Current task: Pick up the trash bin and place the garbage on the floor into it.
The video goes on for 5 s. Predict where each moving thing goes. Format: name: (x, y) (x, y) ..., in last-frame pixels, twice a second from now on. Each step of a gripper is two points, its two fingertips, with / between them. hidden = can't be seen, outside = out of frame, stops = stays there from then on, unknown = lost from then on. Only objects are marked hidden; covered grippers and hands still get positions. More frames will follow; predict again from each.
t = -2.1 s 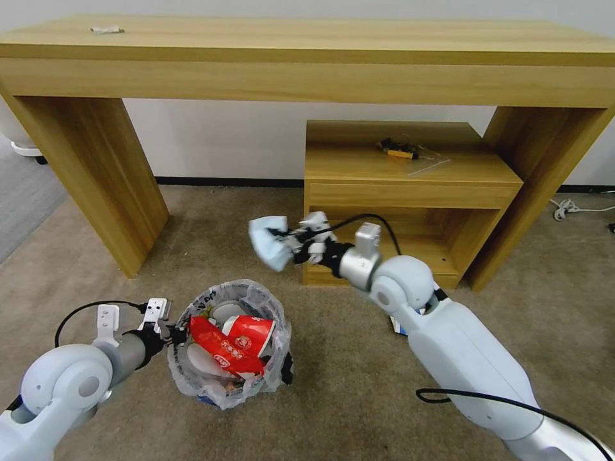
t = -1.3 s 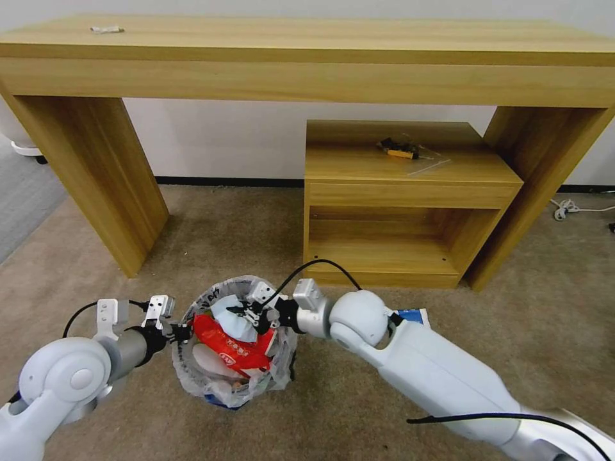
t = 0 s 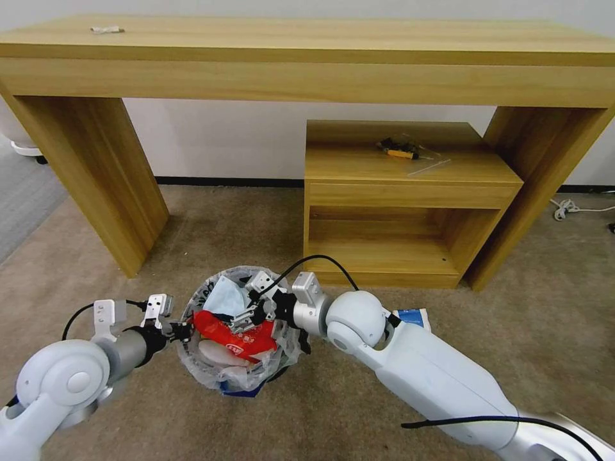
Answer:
trash bin with plastic liner: (242, 331) (239, 337) (236, 339) (232, 340) (228, 341) (224, 345) (227, 349) (227, 349) (229, 350) stops
light blue face mask: (226, 299) (227, 303) (227, 306) (228, 309) (224, 310) (224, 314) (227, 317) (227, 317) (228, 318) stops
blue and white paper cup: (410, 325) (410, 325) (410, 325) (410, 325) (410, 325) (410, 325) (410, 325) (421, 352) (402, 357) (383, 362) (369, 366)
robot's right gripper: (243, 279)/(216, 314) (246, 291)/(218, 323) (239, 290)/(211, 324) (260, 263)/(230, 293) (329, 255)/(297, 273) (418, 294)/(382, 302) (444, 301)/(405, 306) (436, 302)/(398, 307) (438, 309)/(401, 314) (438, 313)/(402, 318) (421, 349)/(389, 351)

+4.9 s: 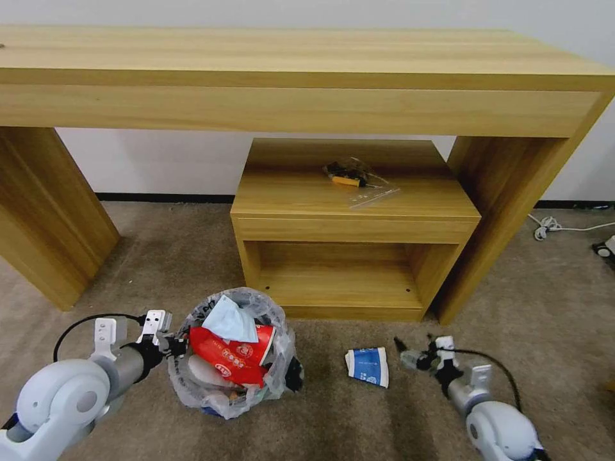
trash bin with plastic liner: (234, 352) (233, 354) (231, 352) (230, 352) (230, 351) (229, 350) (229, 349) (228, 349) (234, 347) (238, 338) (242, 334)
light blue face mask: (230, 321) (231, 323) (229, 321) (229, 320) (228, 319) (228, 318) (228, 317) (227, 317) (233, 314) (236, 304) (238, 299)
blue and white paper cup: (368, 366) (373, 367) (371, 366) (364, 363) (360, 362) (356, 362) (351, 361) (374, 324) (333, 260) (283, 287) (251, 303)
robot's left gripper: (199, 333)/(199, 333) (200, 333)/(200, 333) (199, 333)/(199, 333) (198, 332)/(198, 332) (198, 331)/(198, 331) (198, 328)/(198, 328) (198, 328)/(198, 328) (197, 328)/(197, 328) (202, 326)/(202, 326) (205, 318)/(205, 318) (212, 311)/(213, 311)
robot's right gripper: (427, 340)/(394, 343) (405, 356)/(376, 357) (389, 361)/(362, 363) (381, 362)/(361, 363) (375, 365)/(357, 367) (364, 367)/(358, 368) (366, 354)/(365, 354) (385, 314)/(385, 314) (351, 252)/(350, 252) (281, 269)/(281, 269) (269, 290)/(269, 290)

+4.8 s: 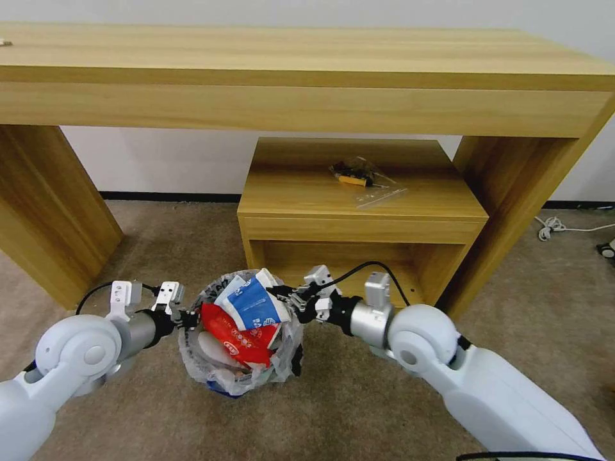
trash bin with plastic liner: (241, 333) (243, 335) (237, 334) (217, 335) (196, 338) stops
light blue face mask: (237, 298) (239, 301) (232, 300) (212, 303) (190, 307) (184, 309) (185, 308) (185, 303) stops
blue and white paper cup: (253, 303) (248, 304) (244, 304) (225, 306) (206, 316) (202, 321) (203, 320) (203, 315) (207, 313) (204, 315) (202, 317)
robot's left gripper: (211, 311)/(211, 311) (213, 313)/(213, 313) (208, 315)/(208, 315) (186, 315)/(186, 315) (164, 320)/(164, 320) (159, 329)/(159, 329) (161, 330)/(164, 330) (151, 330)/(174, 326) (146, 317)/(180, 312) (126, 301)/(163, 297) (134, 297)/(170, 294)
robot's right gripper: (269, 289)/(269, 289) (263, 287)/(255, 294) (282, 267)/(256, 288) (341, 248)/(307, 273) (427, 281)/(389, 299) (433, 277)/(394, 293) (431, 277)/(393, 292) (429, 278)/(391, 292) (427, 277)/(389, 290) (430, 277)/(392, 288) (437, 278)/(398, 288)

